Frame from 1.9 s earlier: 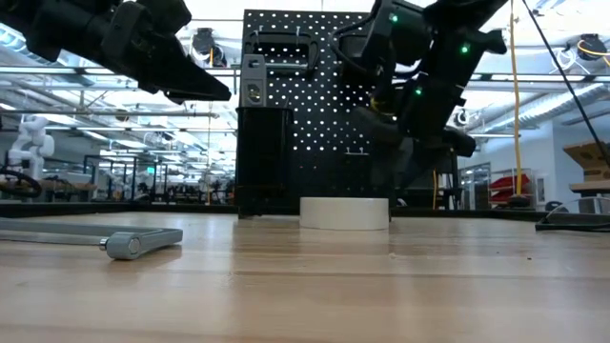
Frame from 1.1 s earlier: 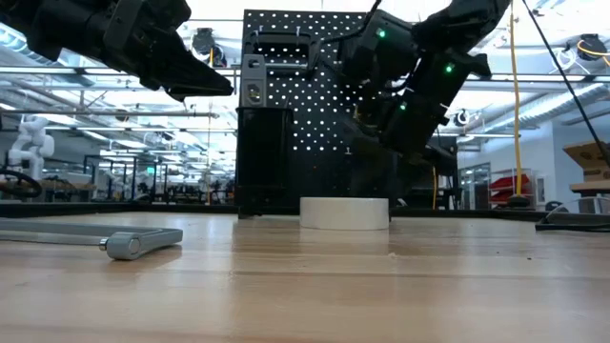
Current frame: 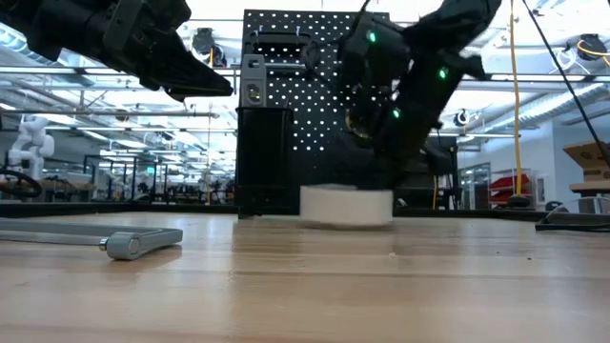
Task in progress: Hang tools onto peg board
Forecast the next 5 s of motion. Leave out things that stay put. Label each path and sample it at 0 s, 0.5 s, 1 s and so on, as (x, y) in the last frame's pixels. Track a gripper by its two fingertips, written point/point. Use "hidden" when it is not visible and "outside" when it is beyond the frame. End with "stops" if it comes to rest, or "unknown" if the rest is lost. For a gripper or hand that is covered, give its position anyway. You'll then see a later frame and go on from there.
white tape roll: (346, 205) (347, 149) (357, 111) (362, 107) (367, 127) (368, 134) (363, 118) (357, 102) (347, 43) (337, 22) (329, 26)
robot's left gripper: (231, 91)/(228, 86) (230, 95)/(226, 90) (230, 94)/(226, 90) (230, 94)/(226, 89) (230, 94)/(227, 89) (230, 94)/(227, 89) (230, 94)/(226, 90) (244, 24)/(241, 7) (272, 13)/outside outside (308, 46)/(313, 1)
robot's right gripper: (360, 205)/(368, 205) (360, 135)/(367, 133) (367, 83)/(375, 80) (375, 95)/(381, 89) (385, 119)/(392, 115) (383, 126)/(391, 125) (382, 127)/(390, 131) (376, 94)/(386, 94) (356, 26)/(365, 23) outside (333, 5)/(341, 1)

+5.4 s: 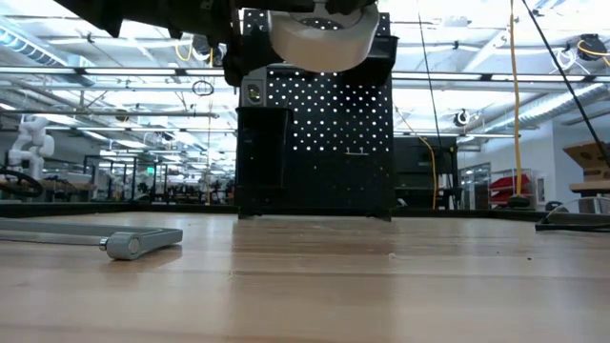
white tape roll: (323, 29) (325, 31) (324, 47) (326, 63) (344, 64) (346, 73) (346, 74) (353, 83) (361, 99) (372, 130) (374, 139)
robot's left gripper: (306, 48)/(311, 5) (307, 38)/(310, 15) (306, 48)/(308, 31) (308, 76)/(310, 65) (329, 77)/(333, 66) (328, 84)/(332, 72) (328, 84)/(331, 73) (327, 86)/(332, 69) (296, 78)/(303, 59) (288, 72)/(297, 54) (288, 72)/(297, 54)
robot's right gripper: (334, 7)/(341, 2) (336, 6)/(344, 1) outside outside (367, 9)/(386, 9) (350, 41)/(366, 30) (353, 46)/(361, 37) (354, 47)/(358, 41) (373, 72)/(378, 66) (383, 104)/(389, 98) (383, 117)/(390, 112)

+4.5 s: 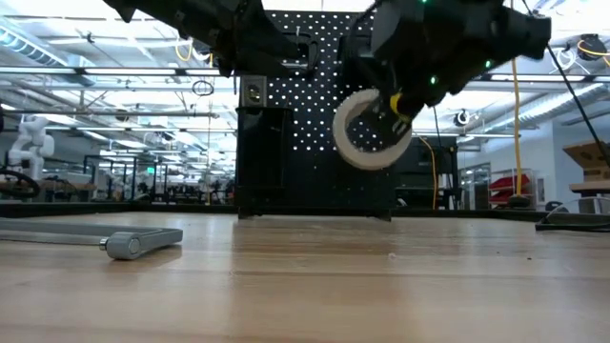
white tape roll: (372, 130) (374, 139) (366, 148) (346, 121) (348, 94) (363, 143) (351, 148) (351, 157) (355, 161) (359, 164) (362, 163)
robot's left gripper: (288, 72)/(297, 54) (288, 72)/(297, 54) (288, 72)/(297, 55) (287, 74)/(296, 58) (285, 75)/(294, 60) (270, 72)/(281, 61) (267, 74)/(279, 68) (261, 85)/(273, 83) stops
robot's right gripper: (383, 104)/(389, 98) (383, 117)/(390, 112) (391, 126)/(398, 121) (346, 97)/(353, 95) (360, 54)/(364, 46) (372, 119)/(376, 112) (360, 122)/(364, 116) (355, 132)/(359, 127) (360, 138)/(363, 132) (359, 141)/(367, 128) (362, 141)/(368, 130)

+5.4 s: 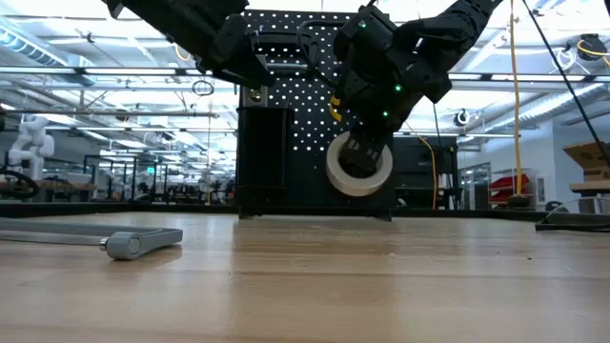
robot's left gripper: (261, 86)/(273, 84) (261, 86)/(273, 84) (262, 86)/(273, 83) (262, 86)/(273, 83) (261, 87)/(273, 84) (261, 88)/(272, 85) (260, 88)/(272, 85) (260, 88)/(271, 86) (260, 88)/(271, 86) (278, 90)/(288, 82) (287, 123)/(300, 121)

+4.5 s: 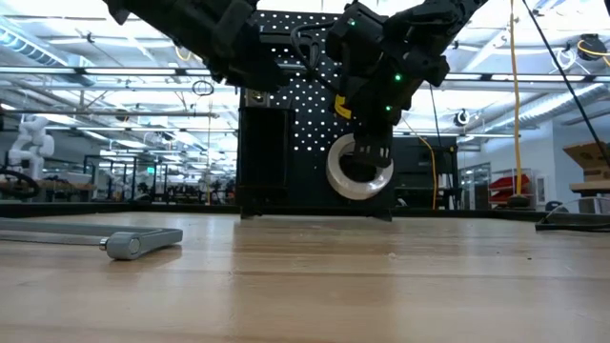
robot's left gripper: (278, 90)/(288, 82) (287, 123)/(300, 121) (325, 162)/(339, 166) (355, 162)/(355, 163) (353, 171)/(353, 172) (347, 172)/(347, 172) (349, 175)/(349, 175) (344, 172)/(344, 172) (343, 172)/(343, 172) (345, 166)/(345, 166) (345, 166)/(345, 166)

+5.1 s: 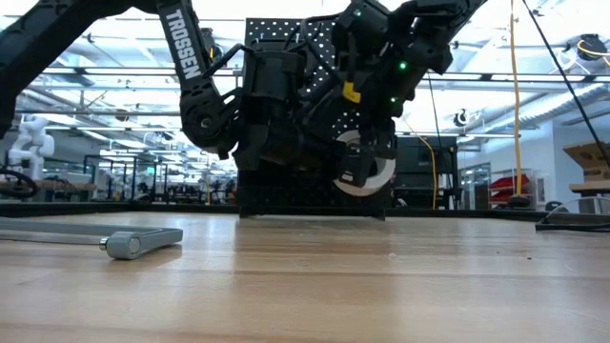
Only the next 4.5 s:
white tape roll: (363, 163) (381, 184) (411, 204) (430, 209) (439, 211) (445, 212) stops
robot's left gripper: (345, 166)/(345, 166) (339, 175)/(339, 175) (355, 168)/(355, 168) (401, 133)/(401, 133) (428, 145)/(428, 145) (405, 159)/(408, 163) (385, 211)/(391, 219) (379, 212)/(386, 218) (387, 214)/(394, 219) (386, 212)/(394, 216)
robot's right gripper: (357, 138)/(358, 126) (350, 120)/(351, 108) (374, 131)/(376, 121) (453, 116)/(459, 110) (488, 131)/(494, 128) (479, 103)/(482, 99) stops

